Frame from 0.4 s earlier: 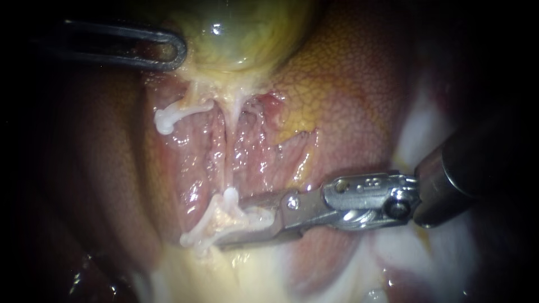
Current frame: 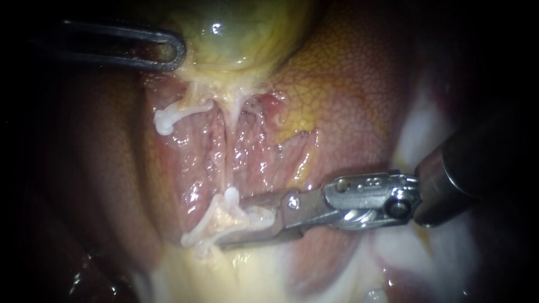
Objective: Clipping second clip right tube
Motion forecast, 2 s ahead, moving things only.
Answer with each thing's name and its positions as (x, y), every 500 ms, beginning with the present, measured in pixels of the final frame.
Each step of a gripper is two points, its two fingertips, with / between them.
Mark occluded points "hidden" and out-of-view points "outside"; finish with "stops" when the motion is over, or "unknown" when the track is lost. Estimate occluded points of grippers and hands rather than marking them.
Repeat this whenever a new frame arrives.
white surgical clip: (248, 216) (261, 214) (263, 194) (250, 196) (243, 199)
thin pink tissue tube: (230, 150) (240, 146) stops
right gripper: (231, 200)/(221, 246) (247, 193)/(232, 250) (237, 175)/(233, 224) (219, 177)/(225, 226) (208, 183)/(218, 229)

